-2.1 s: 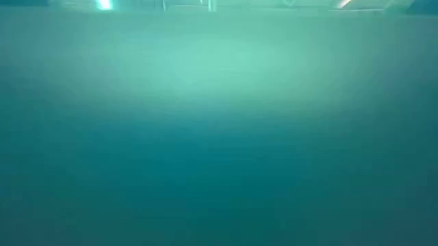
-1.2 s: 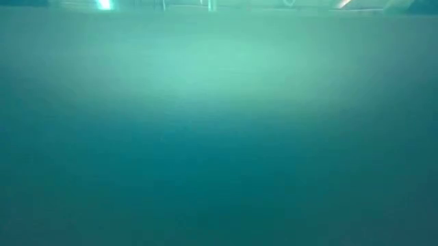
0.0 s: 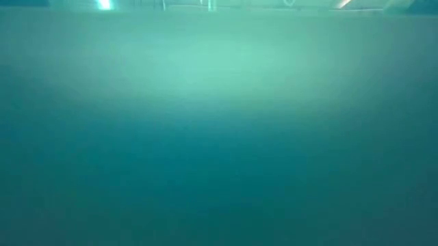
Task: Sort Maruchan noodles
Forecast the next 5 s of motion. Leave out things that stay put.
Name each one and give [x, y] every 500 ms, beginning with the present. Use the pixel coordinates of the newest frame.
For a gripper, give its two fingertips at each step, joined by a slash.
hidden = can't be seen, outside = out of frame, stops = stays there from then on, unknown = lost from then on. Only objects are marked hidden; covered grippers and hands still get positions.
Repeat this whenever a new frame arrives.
robot's left gripper: [98, 51]/[96, 50] [94, 40]/[93, 39] [94, 41]/[94, 40] outside outside outside outside outside outside outside outside
robot's right gripper: [344, 54]/[342, 55] [344, 54]/[342, 55] [344, 54]/[342, 55] [344, 54]/[342, 55] [344, 54]/[342, 55] [344, 54]/[342, 55] [344, 54]/[342, 55] [344, 54]/[342, 55] [344, 54]/[342, 55] [345, 29]/[343, 32] outside

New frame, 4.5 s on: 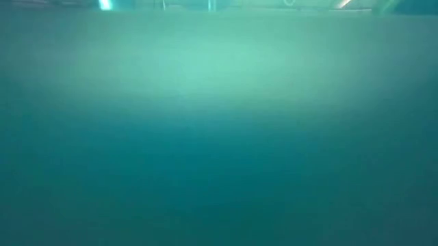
robot's left gripper: outside outside outside [156, 6]/[156, 6] [157, 21]/[157, 21] [156, 16]/[156, 16] [154, 10]/[154, 9] outside outside outside outside
robot's right gripper: [345, 29]/[343, 32] outside outside outside [124, 21]/[160, 19] [148, 14]/[181, 24] [154, 13]/[168, 20] outside outside outside outside

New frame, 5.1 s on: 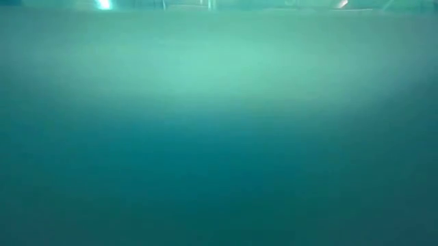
translucent teal plastic bin: [219, 137] [222, 137] [225, 137] [232, 137] [219, 137] [208, 138] [208, 140] [204, 141] [201, 141] [205, 141] [207, 141]
red and yellow ramen packet: hidden hidden [252, 31] [217, 38] [177, 42] [174, 45] [175, 57] [161, 83] [146, 101] [144, 95] [149, 94]
robot's left gripper: outside outside outside outside [8, 114]/outside [42, 138]/outside [65, 137]/outside [39, 132]/outside [100, 168]/[61, 182] [97, 168]/[56, 183] [75, 157]/[23, 170]
robot's right gripper: outside outside outside/[236, 13] [184, 47]/[213, 61] [172, 49]/[200, 63] [163, 38]/[192, 56] [157, 54]/[182, 68] [148, 90]/[175, 104] [130, 80]/[166, 101] [94, 46]/[149, 85] outside/[169, 14]

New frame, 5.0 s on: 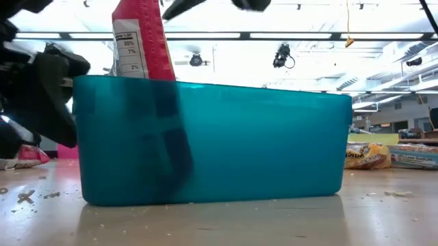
translucent teal plastic bin: [207, 141] [215, 142] [222, 142] [223, 141] stops
red and yellow ramen packet: [149, 94] [116, 94] [88, 94] [85, 95] [83, 95] stops
red and yellow ramen packet: hidden hidden hidden hidden hidden hidden hidden hidden [130, 53] [132, 39] [129, 33]
robot's left gripper: [75, 157]/[23, 170] [62, 125]/[24, 125] [122, 132]/[103, 132] [80, 113]/[51, 111] [142, 124]/[135, 133] [155, 159]/[148, 171] [140, 160]/[140, 161] [117, 63]/[117, 62] [115, 46]/[115, 45] [112, 31]/[112, 29] [113, 21]/[113, 19]
robot's right gripper: outside/[169, 14] [205, 108]/[210, 105] [137, 111]/[159, 115] [173, 41]/[188, 59] outside/[251, 19] outside outside outside outside [116, 11]/[133, 12] [123, 31]/[133, 33]

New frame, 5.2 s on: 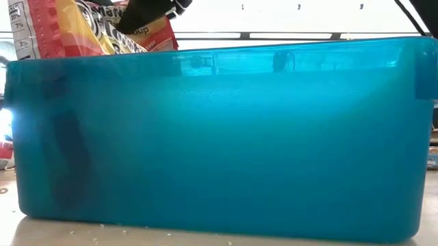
translucent teal plastic bin: [226, 139] [226, 139] [226, 139] [207, 138] [183, 137] [160, 137] [141, 137] [133, 137] [133, 137] [136, 139] [137, 140]
red and yellow ramen packet: [81, 96] [81, 96] [81, 96] [63, 95] [41, 93] [23, 93] [17, 94] [16, 94] [16, 94] [22, 95] [27, 96]
red and yellow ramen packet: [127, 31] hidden hidden hidden hidden [95, 86] [91, 91] [90, 93] stops
robot's left gripper: [114, 19]/[113, 18] outside outside outside outside [22, 69]/outside [25, 72]/[1, 58] [13, 114]/outside [4, 148]/outside [32, 162]/[22, 161] outside
robot's right gripper: [122, 30]/[128, 32] outside outside outside [168, 4]/[148, 13] [143, 44]/[120, 50] outside/[135, 6] [238, 44]/[228, 66] [213, 125]/[216, 130] [143, 99]/[154, 108] [191, 87]/[204, 89]

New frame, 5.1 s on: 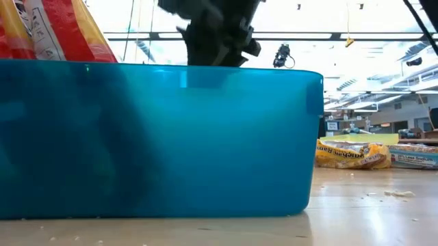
red and yellow ramen packet: hidden hidden hidden hidden hidden hidden hidden hidden [183, 24] [140, 7] hidden
robot's left gripper: outside outside outside outside outside outside outside outside outside [23, 160]/[17, 160] [18, 161]/[11, 161]
robot's right gripper: [192, 94]/[207, 95] [230, 136]/[252, 133] [287, 114]/[302, 107] [290, 121]/[313, 125] [267, 143]/[290, 157] [255, 144]/[277, 160] [234, 157]/[246, 167] [199, 58]/[199, 58] outside outside outside

